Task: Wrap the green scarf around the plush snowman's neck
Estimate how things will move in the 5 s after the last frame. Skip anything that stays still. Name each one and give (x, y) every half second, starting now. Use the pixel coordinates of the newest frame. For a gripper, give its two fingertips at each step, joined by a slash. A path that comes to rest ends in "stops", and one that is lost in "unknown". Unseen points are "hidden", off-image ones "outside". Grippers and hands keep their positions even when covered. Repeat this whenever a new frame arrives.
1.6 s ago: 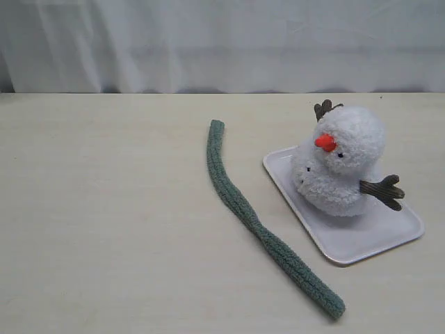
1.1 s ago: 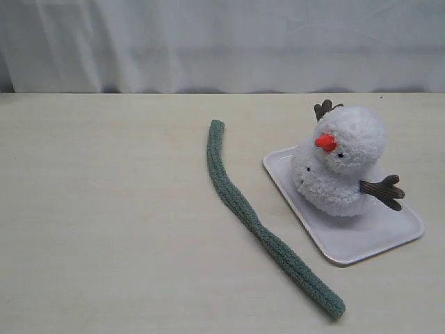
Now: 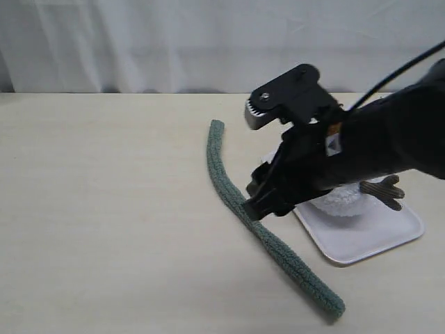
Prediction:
green scarf: (263, 231) (263, 231) (264, 232) (268, 234) (272, 225) (286, 175) (331, 151) (334, 148) (342, 148) (346, 154) (347, 157)
robot's right gripper: (253, 191)/(286, 166) (207, 214)/(234, 192) (225, 212)/(252, 193) (233, 211)/(237, 208) (243, 197)/(246, 195) (263, 126)/(266, 124) (325, 101)/(328, 99) (306, 76)/(310, 74) (370, 103)/(374, 103) (381, 122)/(384, 121) (379, 130)/(382, 129)

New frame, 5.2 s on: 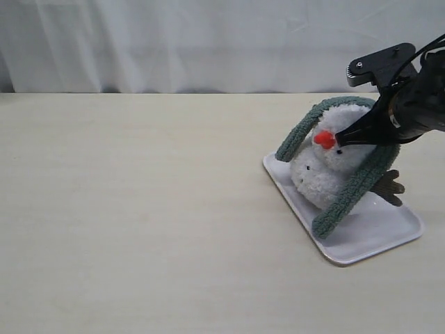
green scarf: (347, 157) (352, 148) (350, 155) (350, 157) (349, 159) (348, 162) (347, 164) (346, 165) (349, 171) stops
robot's right gripper: (376, 130)/(384, 127) (380, 97)/(415, 90) (374, 83)/(400, 78) (355, 88)/(358, 88) (344, 109)/(347, 108) (379, 78)/(382, 77) (390, 139)/(393, 138) (380, 156)/(383, 155) (375, 168)/(377, 167) (347, 123)/(403, 113) (318, 137)/(366, 126)

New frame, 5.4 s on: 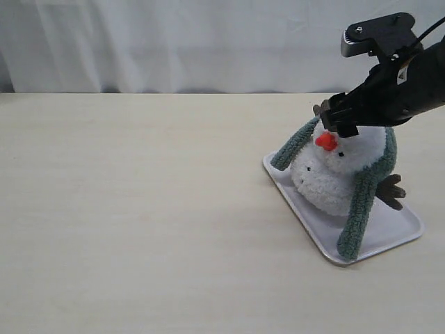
green scarf: (349, 173) (349, 173) (350, 175) (350, 175) (334, 174) (321, 169) (322, 164) (324, 162) (325, 161) (325, 164) (325, 166)
white plush snowman: (341, 163) (341, 163) (341, 164) (342, 165) (329, 168) (319, 170) (319, 166) (320, 163) stops
white rectangular tray: (343, 202) (343, 202) (343, 202) (343, 202) (332, 200) (312, 194) stops
robot's right gripper: (328, 125)/(377, 109) (325, 131)/(373, 119) (325, 136)/(373, 123) (342, 135)/(359, 130) (317, 148)/(327, 135) (319, 164)/(317, 147) (318, 165)/(318, 122) (324, 130)/(338, 82) (325, 72)/(327, 70) (326, 80)/(329, 79) (285, 112)/(288, 112)

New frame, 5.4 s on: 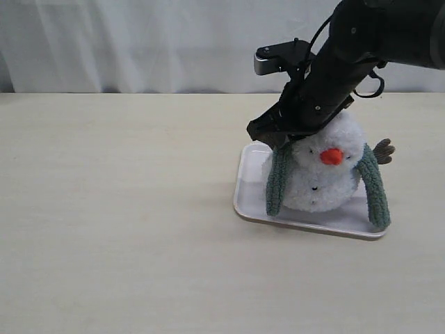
robot's right gripper: (277, 145)/(279, 144) (279, 137)/(281, 137) (304, 108)/(306, 107) (298, 131)/(301, 130) (298, 119)/(301, 119) (288, 146)/(290, 145) (291, 145)/(293, 144) (333, 112)/(351, 107) (367, 199)/(399, 194) (349, 197)/(381, 191) (358, 198)/(389, 191)

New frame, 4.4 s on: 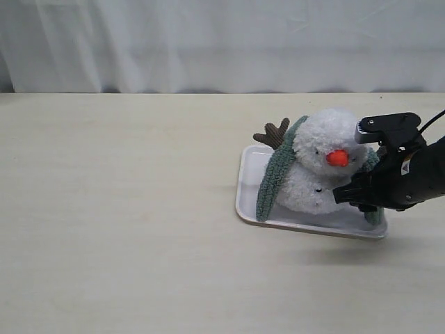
green scarf: (322, 170) (322, 170) (322, 170) (323, 171) (321, 174) (319, 177) (317, 178) (315, 178) (313, 178) stops
robot's right gripper: (349, 199)/(381, 194) (358, 196)/(390, 190) (359, 204)/(377, 199) (379, 195)/(381, 194) (371, 210)/(374, 210) (361, 226)/(364, 226) (361, 214)/(364, 214) (349, 222)/(352, 222) (333, 220)/(336, 220) (329, 216)/(338, 216) (307, 216)/(331, 219)

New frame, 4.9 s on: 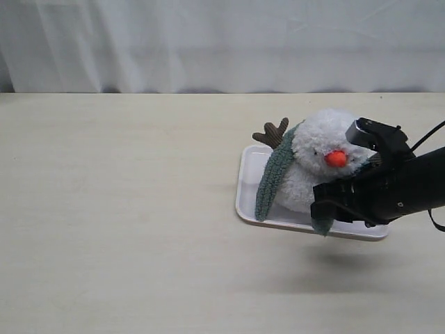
green scarf: (311, 173) (315, 181) (315, 181) (315, 181) (315, 181) (315, 181) (315, 181) (315, 181) (315, 181) (315, 181) (324, 182)
robot's right gripper: (311, 213)/(335, 216) (267, 205)/(284, 210) (291, 152)/(300, 151) (281, 135)/(293, 127) (232, 208)/(250, 193) (214, 221)/(239, 211) (290, 213)/(317, 204) (243, 214)/(275, 209) (251, 208)/(283, 206) (258, 200)/(261, 199) (292, 199)/(295, 197)

